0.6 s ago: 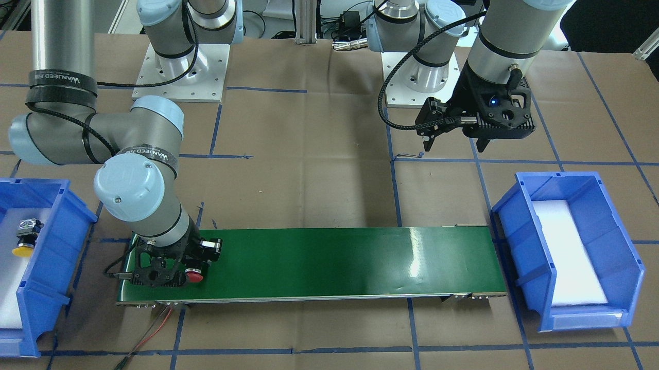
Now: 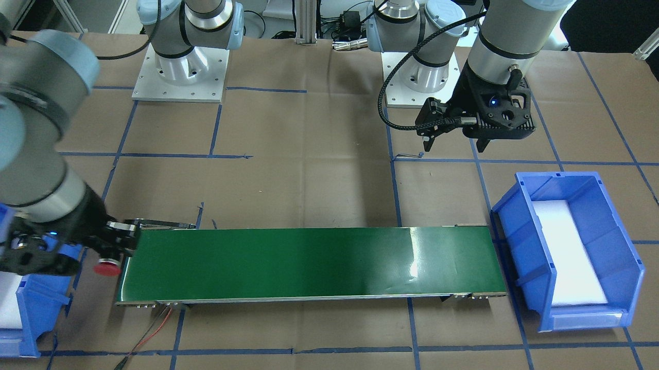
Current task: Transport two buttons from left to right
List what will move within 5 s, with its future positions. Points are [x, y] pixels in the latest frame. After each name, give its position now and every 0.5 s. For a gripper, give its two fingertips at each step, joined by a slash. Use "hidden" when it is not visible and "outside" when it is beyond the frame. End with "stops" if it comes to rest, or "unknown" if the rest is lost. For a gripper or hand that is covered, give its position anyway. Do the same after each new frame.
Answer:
red push button: [108, 261] hidden hidden hidden hidden hidden [7, 294] stops
robot's right gripper: [135, 253]/[112, 252] outside outside outside [11, 286]/outside [21, 290]/outside [18, 288]/outside outside [51, 213]/outside [181, 166]/[127, 167] [204, 139]/[151, 142]

